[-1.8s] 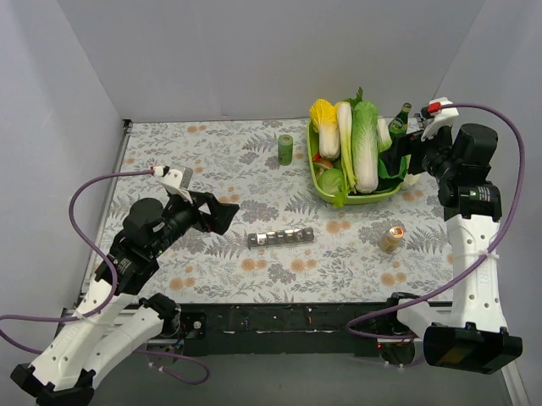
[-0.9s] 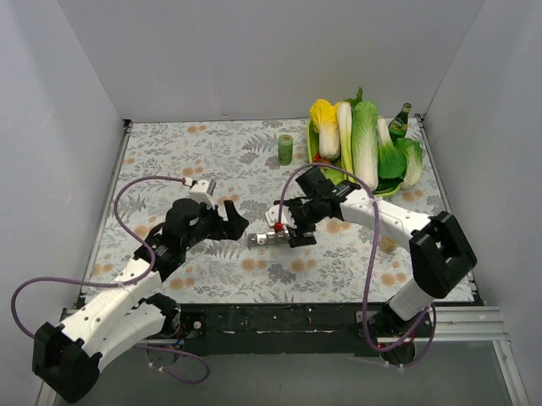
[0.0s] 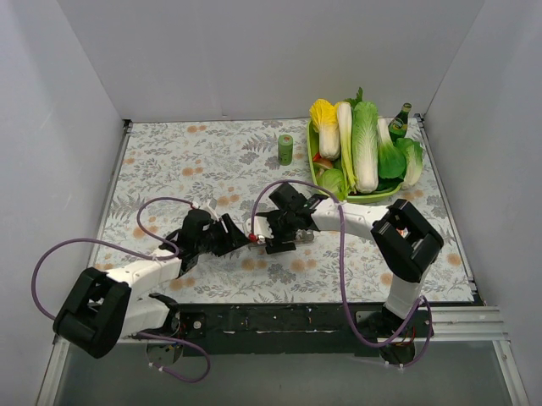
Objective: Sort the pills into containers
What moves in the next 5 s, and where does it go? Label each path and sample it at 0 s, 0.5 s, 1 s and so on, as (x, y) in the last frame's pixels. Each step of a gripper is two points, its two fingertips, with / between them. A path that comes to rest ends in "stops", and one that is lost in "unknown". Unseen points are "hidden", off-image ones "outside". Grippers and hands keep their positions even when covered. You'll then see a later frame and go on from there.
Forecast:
grey weekly pill organizer: (280, 238) (280, 238) (280, 238) (281, 236) (282, 234) (283, 233) (283, 232) (283, 230) (282, 228) (281, 225) (281, 223)
robot's left gripper: (240, 244)/(250, 239) (243, 245)/(253, 240) (247, 243)/(253, 240) (248, 241)/(253, 238) stops
robot's right gripper: (276, 251)/(269, 229) (272, 248)/(268, 232) (271, 246)/(268, 233) (270, 243)/(268, 232) (268, 241)/(267, 226) (267, 232)/(267, 214) (273, 243)/(269, 221) (272, 239)/(268, 219) (271, 237)/(269, 217) (271, 232)/(269, 212) (261, 216)/(261, 196)

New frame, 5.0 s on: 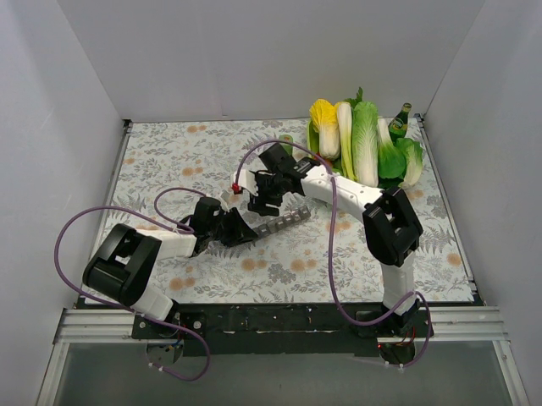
grey weekly pill organizer: (281, 223) (281, 224) (281, 224) (283, 223) (285, 219) (284, 217) (284, 217) (284, 217) (284, 211) stops
robot's left gripper: (251, 239)/(256, 236) (250, 238)/(259, 233) (248, 238)/(260, 231) (252, 235)/(262, 229) (252, 233)/(261, 228) (249, 232)/(259, 227) (251, 234)/(255, 232) (262, 223)/(265, 221) (263, 226)/(265, 224) (257, 212)/(264, 208) (250, 206)/(261, 204)
robot's right gripper: (261, 215)/(260, 195) (268, 221)/(264, 198) (272, 226)/(267, 204) (274, 227)/(270, 208) (271, 216)/(270, 203) (271, 214)/(271, 203) (271, 214)/(271, 203) (272, 213)/(272, 202) (273, 211)/(274, 200) (275, 206)/(275, 200) (286, 212)/(287, 193)

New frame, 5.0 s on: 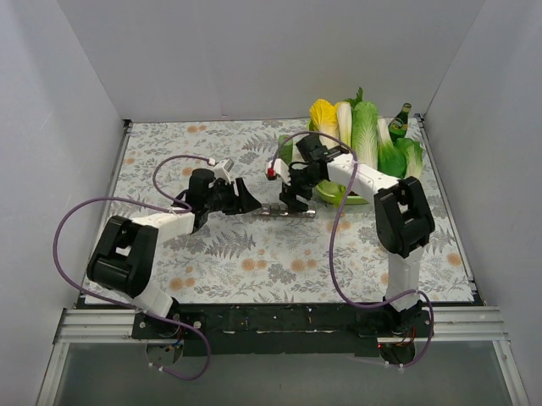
grey weekly pill organizer: (284, 211) (284, 211) (284, 211) (280, 225) (278, 229) (275, 234) stops
robot's left gripper: (249, 205)/(261, 204) (229, 182)/(252, 192) (234, 202)/(251, 225) (253, 222)/(262, 244) (255, 221)/(265, 241) (254, 220)/(262, 231) (255, 217)/(264, 226) (251, 217)/(265, 226) (231, 188)/(254, 199) (212, 200)/(239, 212) (209, 200)/(236, 212)
robot's right gripper: (288, 213)/(288, 193) (299, 220)/(294, 198) (299, 220)/(296, 207) (296, 230)/(293, 219) (291, 240)/(287, 229) (290, 241)/(286, 229) (291, 240)/(287, 229) (290, 242)/(286, 231) (291, 232)/(286, 211) (286, 151)/(302, 132) (281, 157)/(301, 145)

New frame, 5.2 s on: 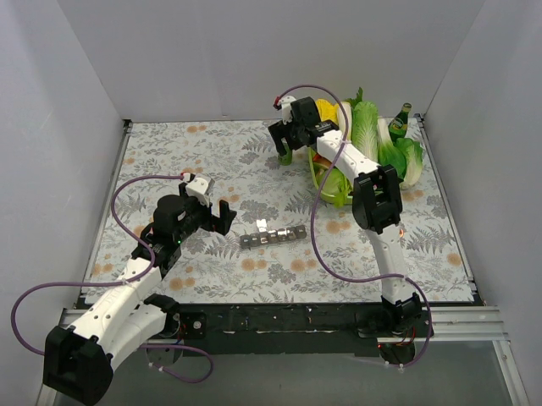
green pill bottle: (285, 150) (285, 150) (284, 161) (286, 199) (287, 203) (287, 204) (279, 231) (281, 240) (280, 235) (282, 243) (281, 246)
robot's left gripper: (209, 200)/(236, 212) (211, 199)/(237, 211) (232, 206)/(251, 228) (266, 201)/(284, 230) (275, 193)/(298, 217) (283, 204)/(294, 216) (280, 229)/(287, 245) (280, 242)/(286, 257) (279, 236)/(287, 249) (281, 247)/(286, 262) (281, 251)/(285, 267)
robot's right gripper: (278, 150)/(298, 139) (277, 144)/(288, 137) (277, 152)/(288, 145) (284, 187)/(292, 178) (285, 195)/(291, 186) (284, 196)/(290, 187) (301, 231)/(295, 201) (296, 251)/(290, 227) (284, 235)/(285, 220) (288, 247)/(281, 231) (292, 261)/(279, 233)

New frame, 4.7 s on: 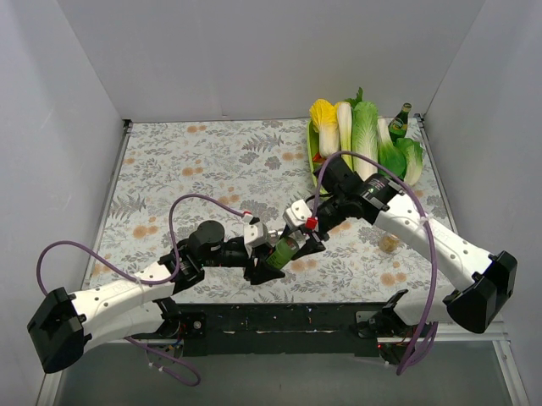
green pill bottle: (284, 252) (279, 243) (279, 237) (280, 244) (280, 262) (279, 261) (280, 254) (280, 244) (280, 254) (280, 256) (281, 250)
robot's left gripper: (282, 257)/(285, 272) (280, 246)/(285, 261) (279, 240)/(287, 252) (279, 245)/(286, 258) (282, 265)/(284, 280) (280, 264)/(282, 279) (279, 258)/(283, 273) (279, 250)/(285, 264) (279, 256)/(283, 271) (280, 265)/(282, 280) (278, 254)/(283, 269)
robot's right gripper: (290, 258)/(280, 240) (293, 250)/(286, 224) (284, 237)/(287, 220) (284, 239)/(283, 225) (291, 264)/(281, 246) (295, 265)/(285, 246) (291, 255)/(283, 228) (284, 246)/(285, 228) (288, 255)/(283, 240) (293, 269)/(280, 244) (294, 253)/(292, 233)

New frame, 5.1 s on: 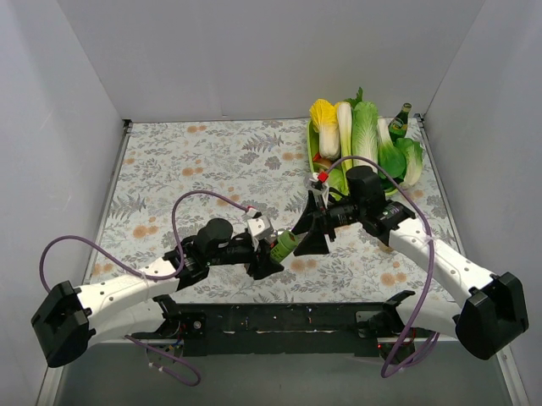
green pill bottle: (282, 248) (281, 250) (281, 253) (278, 246) (280, 236) (281, 233) (284, 231) (285, 232) (288, 248) (282, 244) (279, 238)
robot's left gripper: (278, 253)/(284, 267) (280, 250)/(286, 264) (282, 269)/(283, 284) (277, 251)/(282, 266) (277, 237)/(284, 252) (277, 236)/(285, 251) (280, 237)/(288, 251) (281, 237)/(288, 252) (286, 253)/(290, 268) (282, 247)/(287, 263) (278, 244)/(285, 259)
robot's right gripper: (293, 251)/(291, 232) (287, 243)/(287, 235) (294, 266)/(284, 249) (297, 256)/(287, 230) (300, 237)/(293, 215) (300, 240)/(295, 221) (289, 234)/(287, 219) (291, 234)/(287, 222) (300, 254)/(288, 235) (293, 252)/(282, 223) (281, 236)/(286, 217)

